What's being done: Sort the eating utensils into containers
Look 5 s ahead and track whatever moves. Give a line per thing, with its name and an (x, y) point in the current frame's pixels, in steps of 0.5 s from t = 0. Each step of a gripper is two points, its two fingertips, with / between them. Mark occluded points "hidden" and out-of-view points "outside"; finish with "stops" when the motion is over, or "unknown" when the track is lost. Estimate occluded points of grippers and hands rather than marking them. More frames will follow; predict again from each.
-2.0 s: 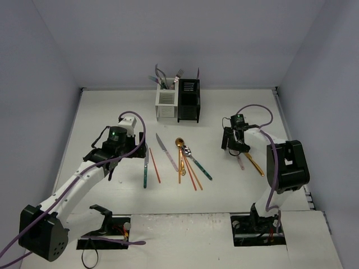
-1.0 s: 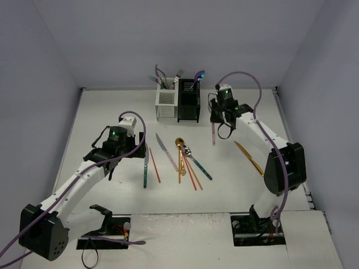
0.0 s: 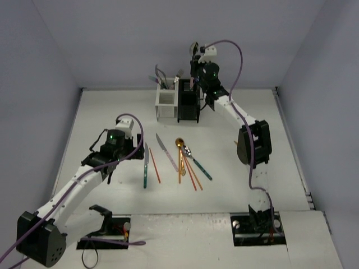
pink-handled spoon: (193, 66) (192, 73) (191, 83) (194, 84) (195, 84) (195, 84) (195, 84) (195, 84) (195, 84) (195, 84) hidden
green-handled spoon: (197, 163) (197, 163) (197, 163) (197, 163) (197, 163) (197, 163) (197, 163) (197, 162) (197, 139) (199, 77) (192, 70)
robot's right gripper: (192, 60)/(193, 60) (190, 67)/(191, 67) (188, 80)/(189, 80) (190, 72)/(198, 71) (196, 120)/(208, 115) (189, 160)/(198, 154) (194, 164)/(199, 161) (193, 161)/(195, 159) (192, 147)/(193, 146) (197, 67)/(198, 67) (188, 61)/(188, 61)

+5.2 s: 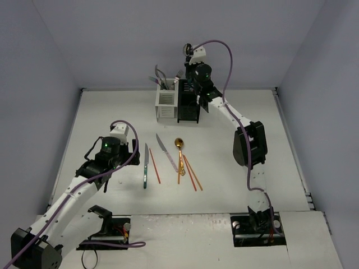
green-handled spoon: (190, 68) (190, 78) (188, 82) (185, 83) stops
gold spoon: (181, 156) (181, 156) (181, 156) (181, 156) (181, 156) (181, 155) (181, 142) (186, 94) (193, 67) (190, 68) (190, 72)
robot's right gripper: (188, 59)/(189, 59) (189, 73)/(190, 73) (187, 78)/(195, 77) (177, 101)/(188, 100) (178, 145)/(186, 144) (180, 150)/(181, 150) (180, 143)/(180, 143) (191, 76)/(191, 76) (190, 62)/(190, 62) (189, 60)/(189, 60) (188, 64)/(189, 64)

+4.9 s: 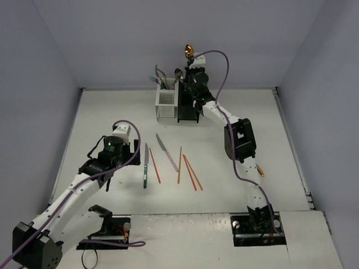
gold spoon: (190, 68) (188, 82) stops
green-handled knife: (146, 165) (146, 165) (146, 165) (146, 165) (146, 165) (145, 165) (147, 115) (161, 67) (166, 78) (167, 90) hidden
robot's left gripper: (121, 153)/(139, 154) (122, 153)/(140, 154) (122, 154)/(140, 155) (132, 159)/(147, 159) (143, 167)/(152, 167) (146, 167)/(147, 167) (146, 120)/(147, 120) (163, 72)/(164, 72) (166, 77)/(166, 77) (165, 88)/(168, 88) (157, 94)/(173, 92)
robot's right gripper: (189, 60)/(189, 60) (187, 80)/(189, 79) (189, 69)/(201, 67) (211, 111)/(228, 109) (221, 132)/(238, 131) (220, 137)/(238, 135) (219, 139)/(237, 136) (220, 138)/(237, 137) (221, 137)/(239, 136) (221, 138)/(239, 137) (222, 140)/(240, 139)

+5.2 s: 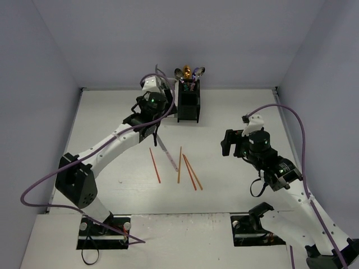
pink-handled knife: (167, 152) (167, 152) (167, 152) (166, 146) (166, 117) (167, 66) (158, 77) hidden hidden (161, 91) (161, 91)
robot's left gripper: (156, 108)/(172, 104) (163, 150)/(174, 146) (168, 153)/(172, 151) (167, 155)/(168, 154) (169, 100)/(170, 100) (169, 69)/(170, 69) (161, 78)/(162, 78) (162, 86)/(168, 85) (146, 91)/(162, 89) (137, 128)/(154, 130) (133, 143)/(149, 145)
robot's right gripper: (222, 142)/(241, 140) (219, 146)/(237, 144) (219, 148)/(237, 145) (219, 148)/(237, 146) (220, 149)/(237, 146) (224, 143)/(243, 141) (227, 141)/(246, 141) (227, 142)/(246, 142) (225, 142)/(245, 144) (238, 150)/(257, 156) (241, 159)/(259, 165)

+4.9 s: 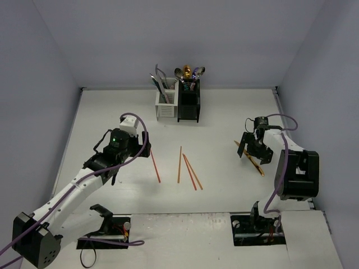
gold knife: (250, 159) (247, 157) (239, 151) (231, 143) (229, 144) (227, 144) (227, 145) (226, 145) (217, 142) (203, 137) (189, 132)
robot's left gripper: (133, 142)/(149, 144) (133, 142)/(149, 144) (131, 141)/(148, 143) (131, 143)/(147, 144) (131, 143)/(147, 145) (131, 143)/(147, 145) (131, 143)/(147, 145) (132, 143)/(148, 145) (133, 143)/(149, 145) (146, 133)/(160, 134) (167, 122)/(180, 122)
robot's right gripper: (241, 158)/(259, 164) (242, 158)/(253, 162) (236, 150)/(238, 150) (228, 144)/(234, 145) (226, 145)/(230, 145) (226, 145)/(228, 146) (224, 146)/(230, 147) (225, 148)/(229, 148) (222, 149)/(223, 148) (204, 147)/(205, 146) (186, 136)/(187, 135)

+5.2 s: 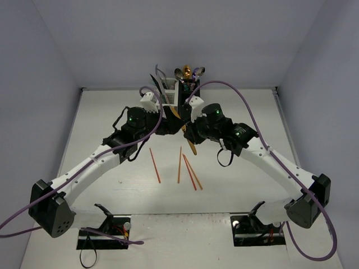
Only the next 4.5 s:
gold knife: (183, 129) (182, 127) (171, 102) (160, 81) (163, 86) (164, 89) stops
red-orange chopstick: (155, 165) (155, 165) (155, 165) (155, 165) (155, 165) (155, 165) (155, 165) (155, 165) (156, 164) (165, 155)
robot's left gripper: (173, 121)/(184, 122) (187, 120)/(187, 120) (167, 95)/(167, 95) (163, 71)/(163, 71) (163, 82)/(166, 82) (144, 91)/(157, 90) (149, 155)/(161, 153) (153, 169)/(160, 167) (157, 170)/(157, 170) (167, 156)/(167, 156)
robot's right gripper: (185, 135)/(186, 134) (184, 135)/(186, 133) (189, 134)/(206, 124) (199, 138)/(217, 130) (199, 143)/(217, 136) (203, 143)/(221, 137) (208, 146)/(228, 142) (208, 149)/(228, 145) (208, 152)/(227, 148) (196, 144)/(214, 141)

